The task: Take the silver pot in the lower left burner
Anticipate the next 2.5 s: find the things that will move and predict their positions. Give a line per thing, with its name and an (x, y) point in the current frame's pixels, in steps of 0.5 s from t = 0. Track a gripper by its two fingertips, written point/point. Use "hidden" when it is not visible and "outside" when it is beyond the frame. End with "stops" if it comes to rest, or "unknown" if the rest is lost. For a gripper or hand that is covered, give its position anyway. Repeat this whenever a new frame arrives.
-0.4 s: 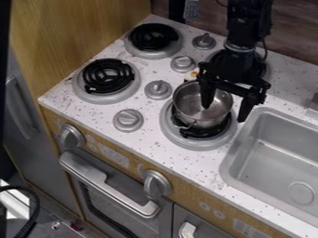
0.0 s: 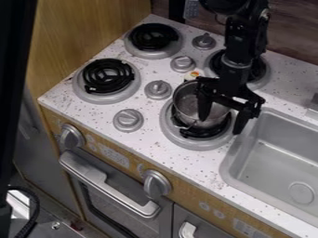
silver pot: (202, 105) (201, 105) (193, 104) (158, 77) (123, 67) (106, 71)
black robot gripper: (202, 120)/(236, 134) (206, 120)/(230, 129) (207, 118)/(218, 122) (180, 89)/(186, 91) (144, 76)/(150, 78) (126, 78)/(132, 80)

